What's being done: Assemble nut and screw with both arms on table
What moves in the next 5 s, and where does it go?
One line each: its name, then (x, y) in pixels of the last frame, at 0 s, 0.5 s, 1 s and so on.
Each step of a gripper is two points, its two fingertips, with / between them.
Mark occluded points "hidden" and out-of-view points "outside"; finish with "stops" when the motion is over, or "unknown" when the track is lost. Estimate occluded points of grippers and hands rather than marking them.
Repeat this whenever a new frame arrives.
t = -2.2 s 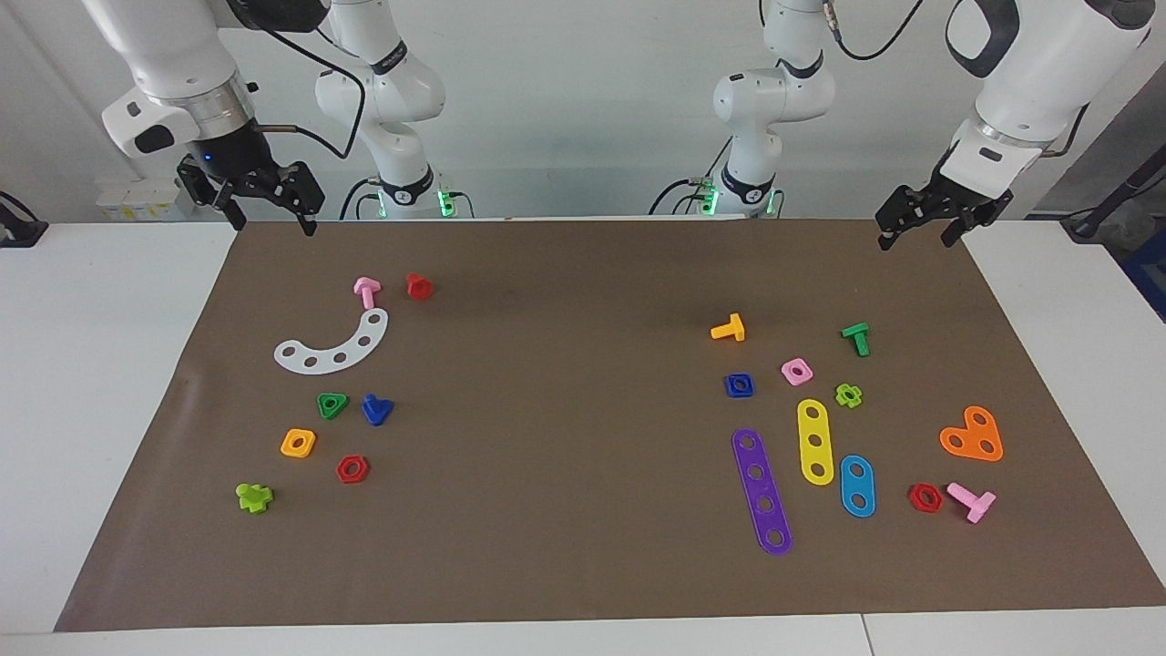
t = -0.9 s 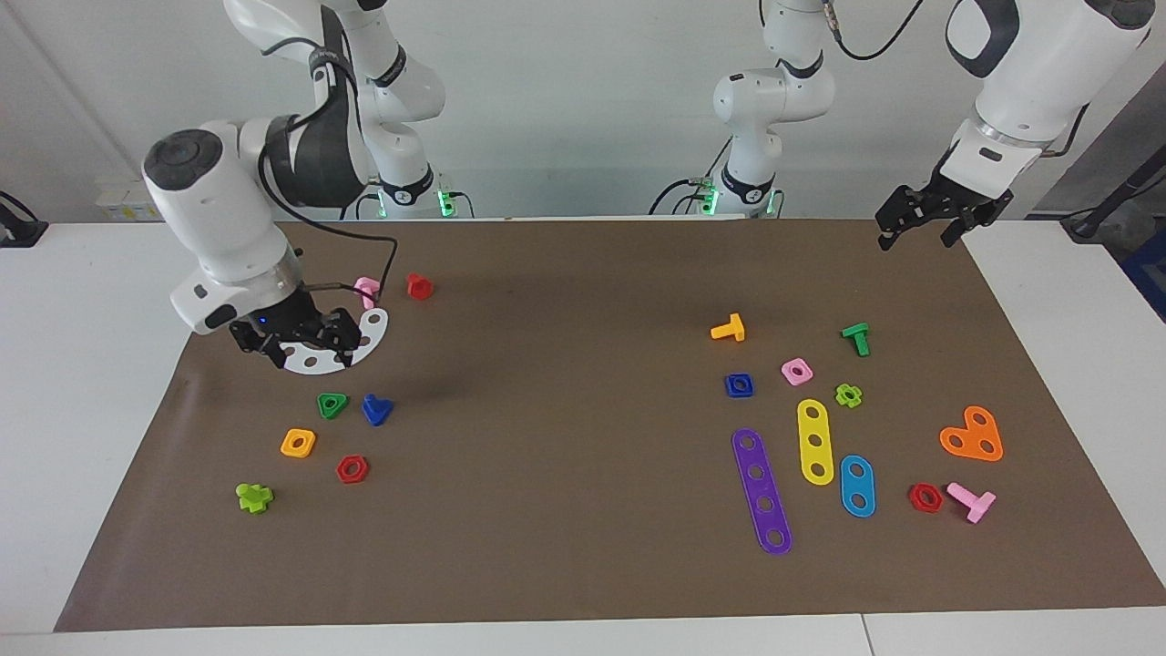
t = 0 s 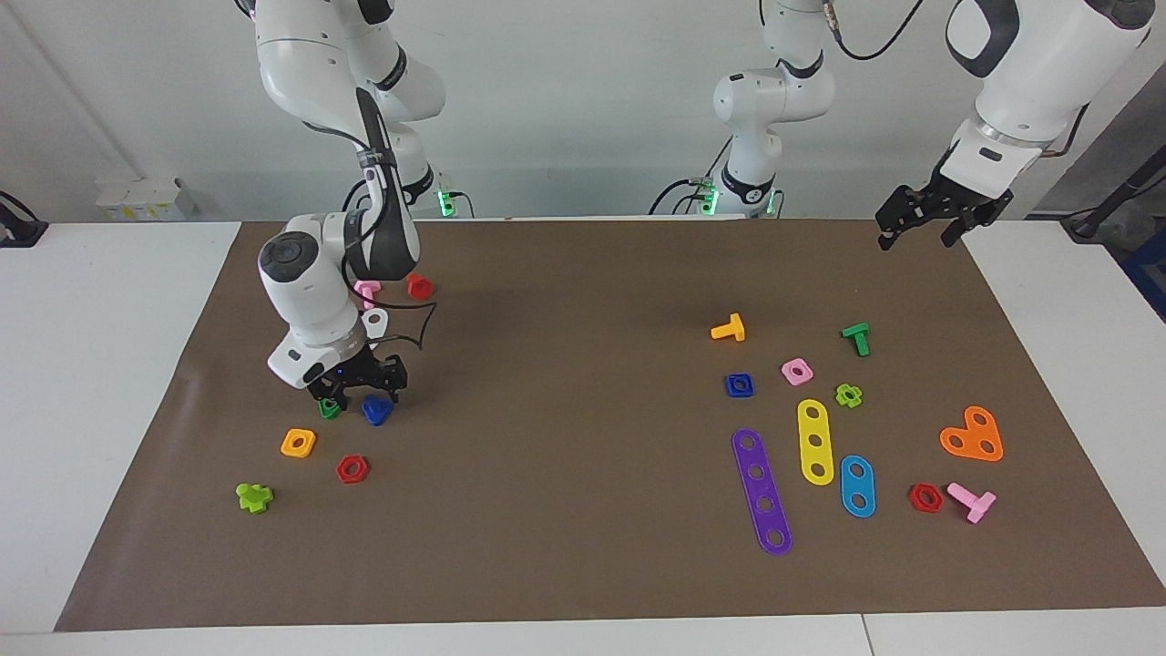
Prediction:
blue screw with triangular head: (377, 410) (376, 410) (374, 410) (375, 407) (454, 390) (559, 369) (601, 378) (609, 385) stops
robot's left gripper: (888, 244)/(947, 240) (888, 244)/(947, 240) (888, 244)/(947, 240) (888, 244)/(947, 240) (888, 244)/(947, 240) (888, 244)/(947, 240) (888, 244)/(947, 240) (888, 244)/(947, 240) (883, 244)/(942, 241) (868, 244)/(928, 242) (803, 277)/(862, 273)
robot's right gripper: (345, 406)/(393, 399) (356, 407)/(382, 403) (363, 407)/(377, 404) (365, 406)/(376, 404) (438, 377)/(450, 377) (557, 362)/(568, 362) (604, 375)/(614, 376) (598, 377)/(621, 379) (557, 366)/(610, 373) (393, 352)/(453, 363) (274, 274)/(336, 287)

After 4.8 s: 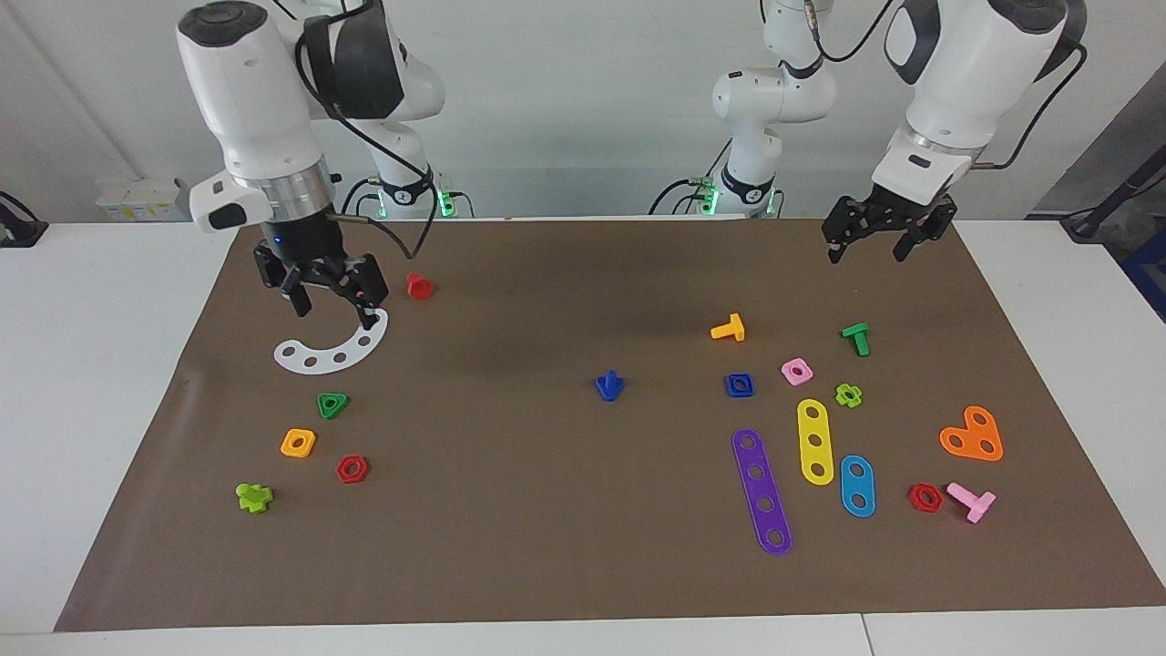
blue square nut: (738, 384) (738, 384) (738, 384) (738, 384) (738, 384) (739, 384) (740, 384) (735, 386) (730, 388) (693, 381) (649, 376)
robot's left gripper: (837, 258)/(898, 256) (770, 311)/(827, 310) (742, 371)/(790, 374) (723, 378)/(765, 382) (722, 383)/(761, 386) (722, 384)/(758, 388) (726, 386)/(754, 388) (729, 386)/(752, 389) (724, 389)/(748, 391) (679, 380)/(704, 382) (635, 375)/(660, 376)
robot's right gripper: (307, 312)/(368, 325) (235, 224)/(300, 235) (246, 220)/(312, 227) (248, 221)/(313, 228) (240, 222)/(303, 228) (242, 222)/(305, 229) (242, 223)/(305, 230) (234, 225)/(297, 232) (240, 229)/(302, 235) stops

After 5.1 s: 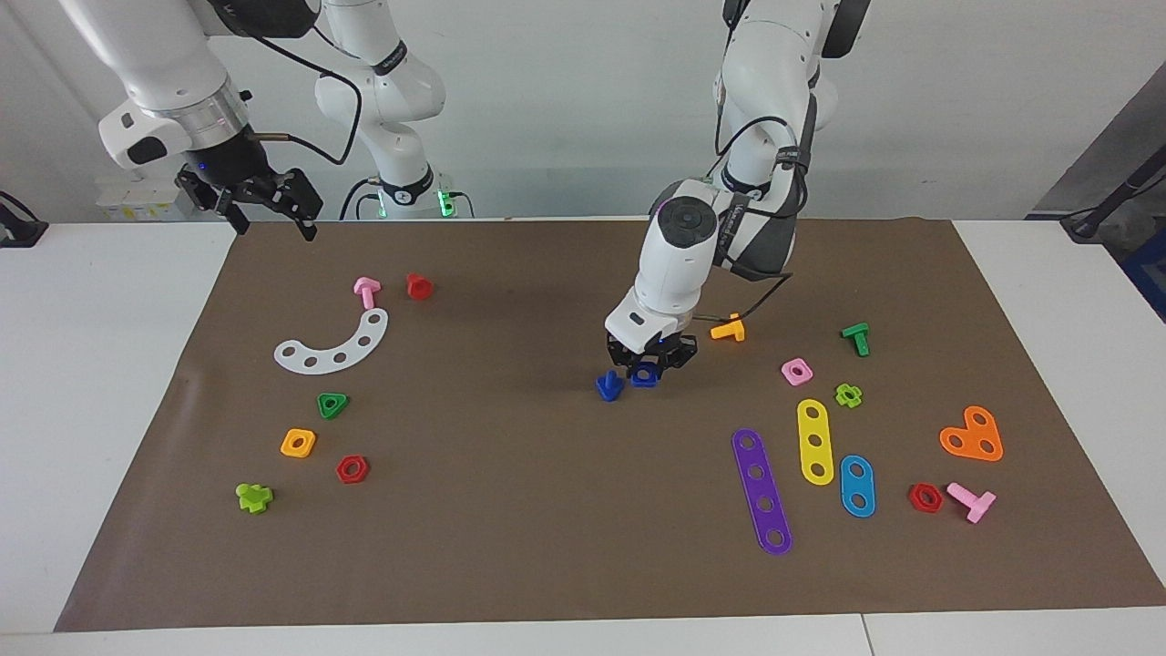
blue square nut: (643, 375) (621, 374) stops
robot's left gripper: (629, 374)/(654, 375) (607, 373)/(632, 375) stops

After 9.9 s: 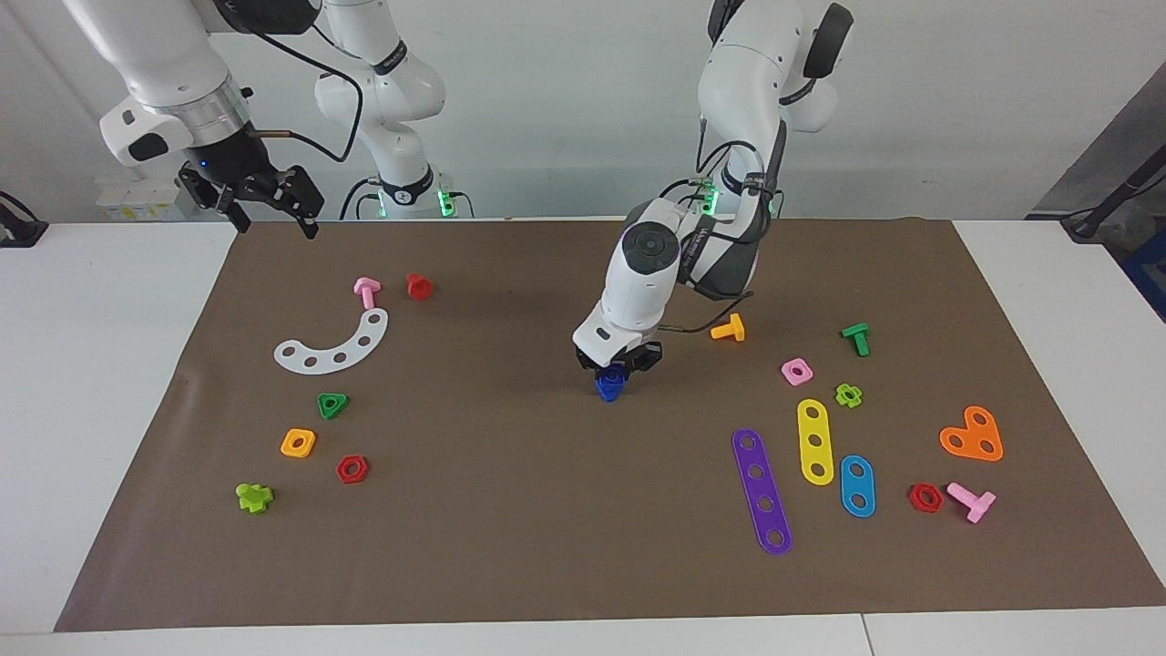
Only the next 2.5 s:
robot's left gripper: (598, 376)/(622, 377) (592, 375)/(630, 376) (594, 370)/(632, 371) (688, 352)/(731, 348) (834, 302)/(890, 299) (864, 253)/(923, 245)

